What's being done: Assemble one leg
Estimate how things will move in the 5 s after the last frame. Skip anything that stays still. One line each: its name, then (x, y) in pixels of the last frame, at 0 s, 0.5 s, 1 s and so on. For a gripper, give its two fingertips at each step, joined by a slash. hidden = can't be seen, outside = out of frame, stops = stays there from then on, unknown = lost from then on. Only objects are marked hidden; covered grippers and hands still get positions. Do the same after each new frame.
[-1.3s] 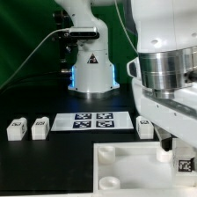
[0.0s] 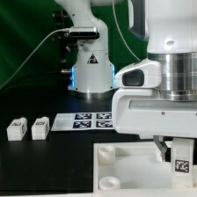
white table leg with marker tags: (183, 163) (181, 163) (184, 163) (184, 163) (184, 163) (184, 163) (184, 163) (178, 163) (185, 161) (179, 161) (178, 163)
white square tabletop: (143, 168) (143, 168) (143, 168) (143, 168) (143, 168) (143, 168) (142, 168) (139, 165) (143, 163) (141, 161) (138, 167)
gripper: (171, 161)/(194, 163) (177, 157)/(188, 167) (185, 156)/(187, 169) (171, 156)/(194, 175) (166, 157)/outside (170, 154)/outside (176, 155)/(195, 157) (174, 154)/(189, 161) (189, 154)/(191, 165) (186, 154)/(184, 165) (186, 149)/(184, 172)

